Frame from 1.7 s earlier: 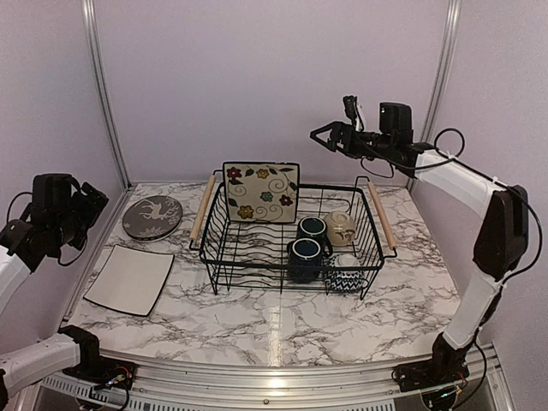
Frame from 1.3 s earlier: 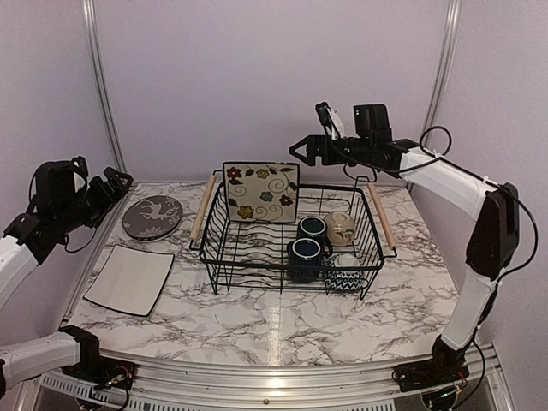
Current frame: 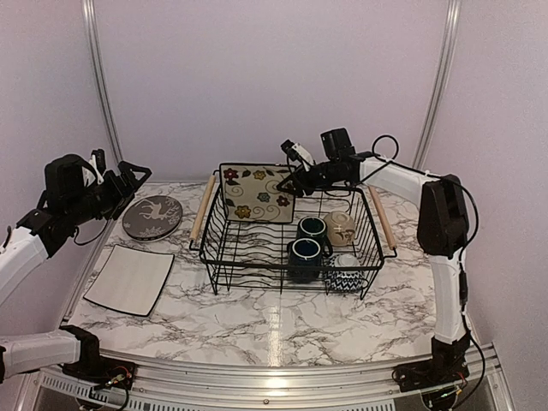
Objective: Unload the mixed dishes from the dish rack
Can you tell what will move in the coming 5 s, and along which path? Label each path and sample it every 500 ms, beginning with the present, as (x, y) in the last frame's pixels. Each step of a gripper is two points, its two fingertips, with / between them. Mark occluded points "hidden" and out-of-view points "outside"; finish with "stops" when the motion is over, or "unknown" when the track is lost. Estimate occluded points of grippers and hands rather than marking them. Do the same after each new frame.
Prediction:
square floral plate: (259, 193) (258, 193) (258, 193) (258, 193) (257, 193) (258, 193) (261, 191) (265, 181) (274, 166) (273, 151) (265, 140)
robot's left gripper: (133, 194)/(149, 172) (133, 196)/(149, 173) (135, 195)/(151, 171) (137, 197)/(152, 173) (138, 198)/(152, 174) (139, 198)/(153, 174) (140, 200)/(154, 176) (141, 201)/(154, 177) (156, 201)/(166, 176) (207, 185)/(213, 161) (235, 171)/(237, 151)
robot's right gripper: (278, 189)/(284, 183) (279, 188)/(283, 182) (282, 184)/(284, 182) (282, 183)/(284, 180) (278, 183)/(279, 180) (278, 181)/(279, 180) (283, 178)/(284, 176) (288, 170)/(289, 170) (307, 156)/(308, 157) (310, 145)/(309, 147) (300, 140)/(299, 141)

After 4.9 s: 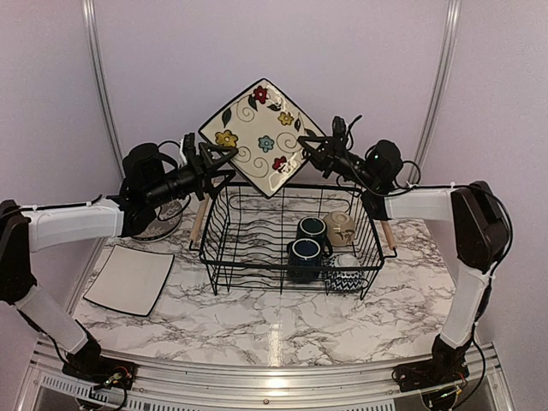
square floral plate: (265, 138) (264, 151) (263, 150) (259, 154) (237, 162) (179, 172) (134, 213) (124, 250) (122, 262) (124, 263) (127, 270)
robot's left gripper: (234, 172)/(236, 150) (237, 167)/(238, 156) (242, 170)/(243, 162) (239, 174)/(239, 171) (205, 177)/(205, 175) (156, 188)/(156, 185) (103, 227)/(103, 225) (103, 272)/(103, 270) (106, 277)/(106, 275) (104, 279)/(105, 275) (109, 293)/(109, 282)
robot's right gripper: (301, 138)/(300, 140) (297, 154)/(297, 156) (297, 151)/(296, 153) (297, 152)/(296, 156) (304, 124)/(301, 143) (302, 125)/(304, 141) (302, 128)/(306, 142) (302, 131)/(307, 145) stops

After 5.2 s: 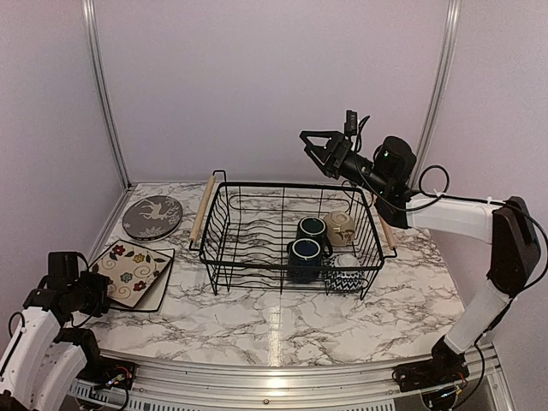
dark green mug: (313, 236) (313, 236) (313, 236) (313, 236) (313, 236) (313, 236) (313, 236) (313, 236) (313, 211) (306, 186) (299, 167)
robot's left gripper: (110, 297)/(111, 281) (107, 305)/(111, 271) (87, 282)/(93, 246) (101, 218)/(113, 188) (165, 180)/(189, 164) (170, 181)/(195, 167) (170, 181)/(195, 167) (168, 183)/(193, 168) (172, 180)/(195, 164) (211, 178)/(226, 160) (270, 185)/(272, 167)
robot's right gripper: (303, 134)/(307, 148) (303, 135)/(307, 148) (297, 150)/(313, 156) (306, 187)/(330, 183) (310, 202)/(336, 195) (294, 233)/(321, 221) (299, 233)/(327, 221) (299, 233)/(324, 223) (305, 207)/(331, 199) (311, 173)/(328, 178) (312, 148)/(313, 156)

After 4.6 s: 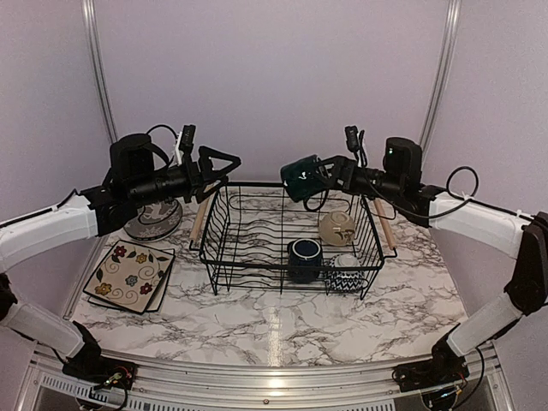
dark green mug: (303, 180) (298, 162) (290, 170) (287, 170) (238, 170) (170, 217) (158, 269) (178, 304) (193, 316) (199, 320) (198, 319)
robot's left gripper: (227, 180)/(240, 162) (277, 181)/(276, 164) (282, 164)/(279, 155) (280, 160)/(279, 158) (245, 161)/(246, 160) (171, 203)/(172, 203) (162, 267)/(164, 267) (187, 310)/(189, 311) (206, 328)/(207, 330) (205, 318)/(217, 329) (211, 290)/(228, 305)
robot's right gripper: (309, 167)/(321, 173) (311, 148)/(311, 155) (301, 155)/(301, 161) (299, 158)/(299, 163) (295, 162)/(301, 167) (298, 161)/(305, 166) (297, 164)/(305, 169) (300, 164)/(308, 169) (301, 166)/(310, 171) (302, 166)/(310, 172) (301, 171)/(314, 175)

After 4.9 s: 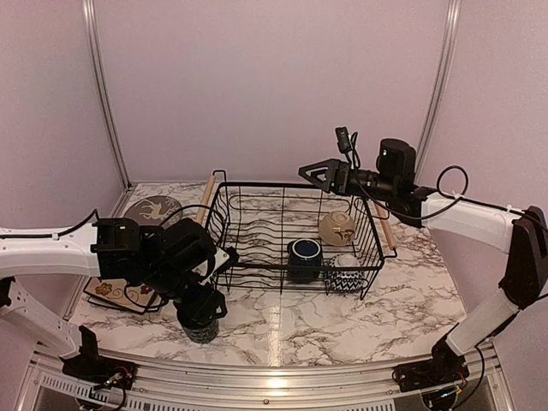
navy blue mug: (305, 260) (305, 260) (305, 260) (305, 260) (305, 260) (300, 247) (301, 210) (300, 180) (296, 175) (291, 179) (285, 185)
robot's left gripper: (208, 299)/(225, 314) (223, 225)/(243, 236) (229, 166)/(255, 168) (237, 170)/(262, 172) (235, 172)/(261, 173) (232, 172)/(259, 172) (218, 176)/(243, 170) (263, 197)/(268, 178) (281, 189)/(278, 174) (285, 181)/(283, 173) (281, 175)/(281, 173)
robot's right gripper: (301, 171)/(312, 175) (297, 182)/(318, 178) (287, 252)/(311, 234) (291, 258)/(315, 240) (293, 262)/(313, 246) (288, 255)/(308, 240) (298, 192)/(317, 188) (299, 165)/(306, 169) (300, 165)/(303, 169) (293, 172)/(296, 175) (291, 174)/(293, 177)

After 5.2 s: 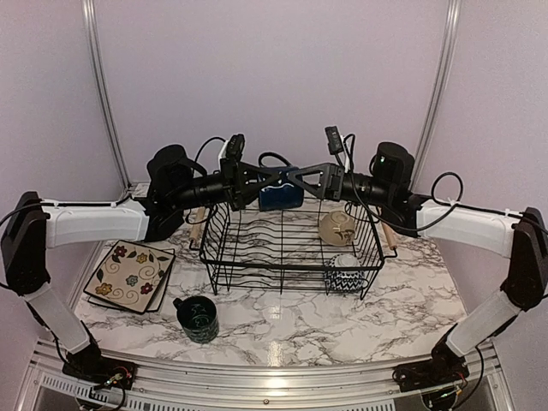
navy blue mug: (281, 187) (262, 198) (278, 222) (262, 286) (249, 314) (248, 320) stops
robot's left gripper: (278, 178)/(278, 176) (263, 189)/(265, 188) (278, 234)/(280, 236) (265, 302)/(266, 304) (255, 327)/(256, 330) (251, 326)/(255, 336) (254, 305)/(262, 325) (242, 205)/(262, 227) (248, 178)/(270, 197) (243, 187)/(266, 206) (242, 188)/(265, 207)
robot's right gripper: (290, 175)/(295, 177) (301, 170)/(313, 171) (311, 167)/(327, 168) (320, 165)/(339, 167) (323, 166)/(345, 168) (324, 171)/(346, 171) (322, 182)/(348, 176) (322, 239)/(349, 224) (333, 265)/(355, 253) (331, 264)/(356, 252) (333, 267)/(356, 257)

